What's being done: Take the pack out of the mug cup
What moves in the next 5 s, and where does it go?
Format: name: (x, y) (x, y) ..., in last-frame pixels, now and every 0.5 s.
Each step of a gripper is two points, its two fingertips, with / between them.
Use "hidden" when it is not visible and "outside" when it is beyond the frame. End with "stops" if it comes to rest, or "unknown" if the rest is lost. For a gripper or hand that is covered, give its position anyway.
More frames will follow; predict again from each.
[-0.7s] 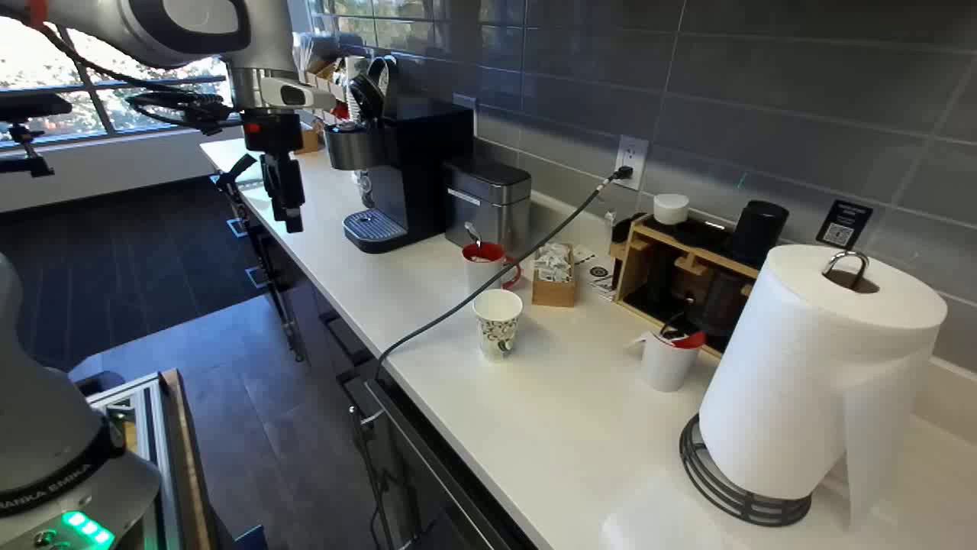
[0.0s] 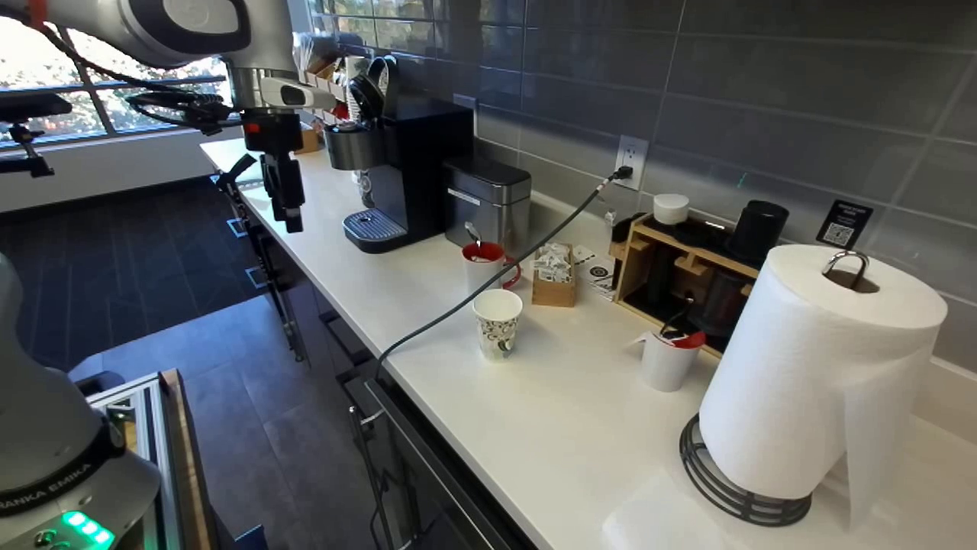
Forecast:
gripper: (297, 232)/(284, 222) (316, 209)/(301, 197) (392, 133)/(369, 125) (427, 135)/(402, 130) (445, 170)/(421, 160) (465, 223)/(444, 207) (470, 224)/(448, 209) (494, 251)/(468, 238) (494, 256)/(479, 250) (492, 259)/(475, 253) (491, 263)/(480, 260)

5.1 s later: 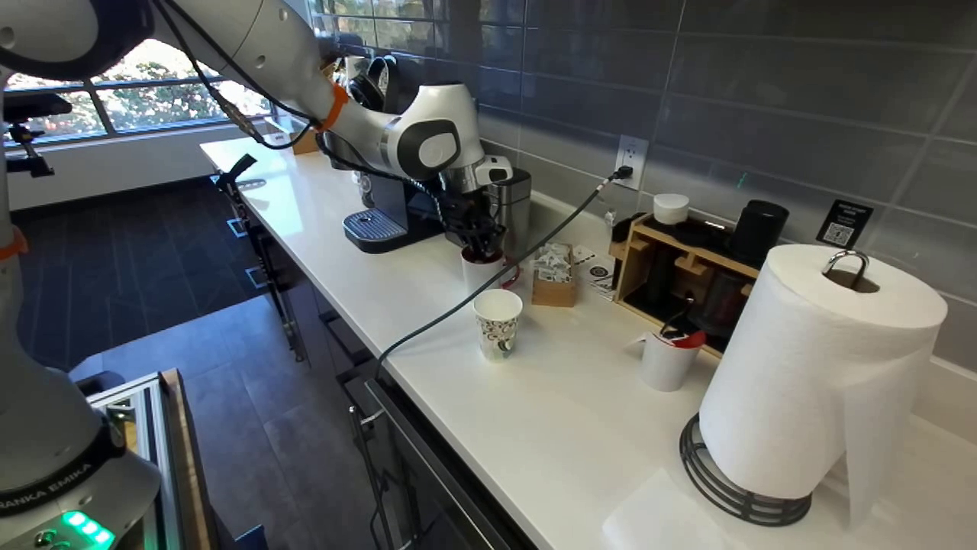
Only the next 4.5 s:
small clear snack pack: hidden hidden hidden hidden (475, 240) (505, 246) (530, 267) (546, 284) (561, 298) (583, 354)
gripper: (490, 264)/(481, 262) (484, 265)/(483, 265) (476, 260)/(476, 260) (468, 248)/(468, 248) (471, 234)/(470, 234) (495, 241)/(495, 240) (515, 269)/(515, 269) (541, 290)/(541, 289) (548, 289)/(548, 288) (584, 314)/(585, 313)

